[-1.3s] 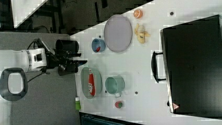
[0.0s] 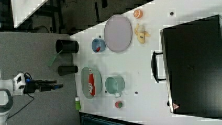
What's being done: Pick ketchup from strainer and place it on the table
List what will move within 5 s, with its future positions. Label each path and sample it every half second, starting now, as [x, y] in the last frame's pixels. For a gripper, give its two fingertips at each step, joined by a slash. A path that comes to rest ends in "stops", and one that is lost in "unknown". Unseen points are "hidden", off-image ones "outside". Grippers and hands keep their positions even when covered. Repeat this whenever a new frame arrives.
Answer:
red ketchup bottle: [92, 83] [92, 83] [92, 83] [91, 83] [91, 83] [90, 82] [85, 82] [68, 81] [70, 68] [84, 53] [105, 60]
black robot gripper: [63, 86]/[57, 82] [74, 88]/[68, 85] [84, 90]/[78, 88] [93, 91]/[88, 91] [94, 90]/[89, 90] [94, 89]/[89, 89] [90, 89]/[86, 88] [73, 89]/[68, 87] [75, 77]/[70, 75] [89, 63]/[84, 61] [107, 70]/[103, 67]

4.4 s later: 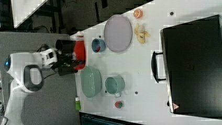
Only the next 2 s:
red ketchup bottle: [80, 52] [101, 58] [122, 65] [130, 68] [134, 69]
black robot gripper: [85, 62]/[80, 60] [103, 69]/[99, 66] [122, 75]/[118, 72] [128, 77]/[123, 72] [130, 77]/[122, 71]

